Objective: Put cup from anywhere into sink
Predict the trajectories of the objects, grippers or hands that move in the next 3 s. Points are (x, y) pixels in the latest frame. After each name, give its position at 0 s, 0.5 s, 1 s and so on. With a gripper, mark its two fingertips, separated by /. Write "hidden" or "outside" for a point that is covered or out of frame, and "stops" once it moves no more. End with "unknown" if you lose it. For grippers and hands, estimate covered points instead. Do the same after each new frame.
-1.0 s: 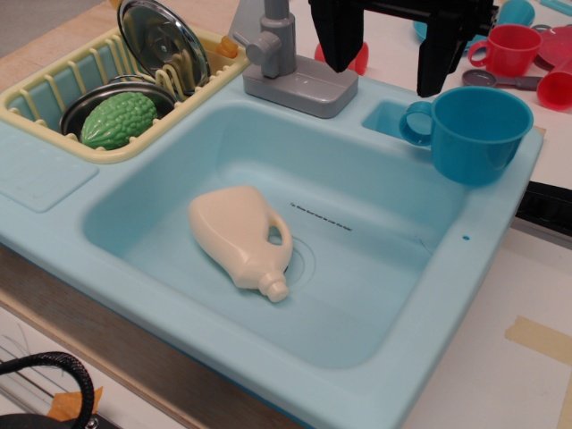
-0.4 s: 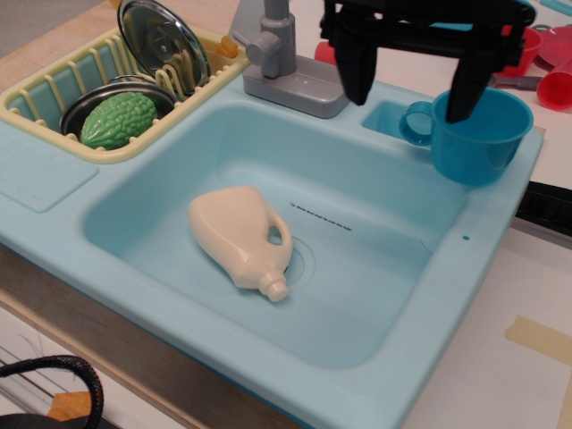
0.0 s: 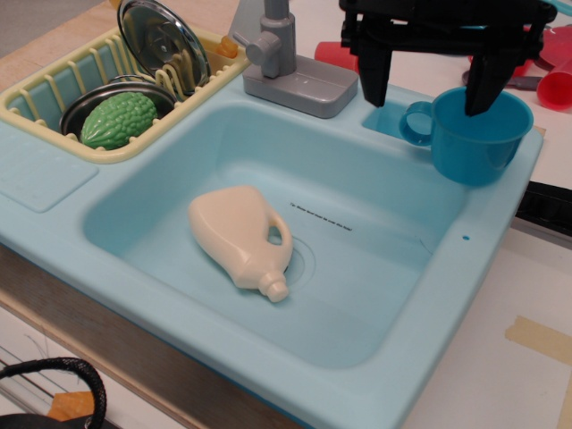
blue plastic cup: (472, 134) (472, 134) (492, 139) (487, 131) (448, 126) (364, 164) (318, 218)
black robot gripper: (377, 106)/(473, 115) (397, 123)/(489, 126) (410, 147)/(476, 139) (408, 152)/(465, 140) (363, 141)/(425, 130) (291, 166)/(355, 157) (273, 172)/(351, 172)

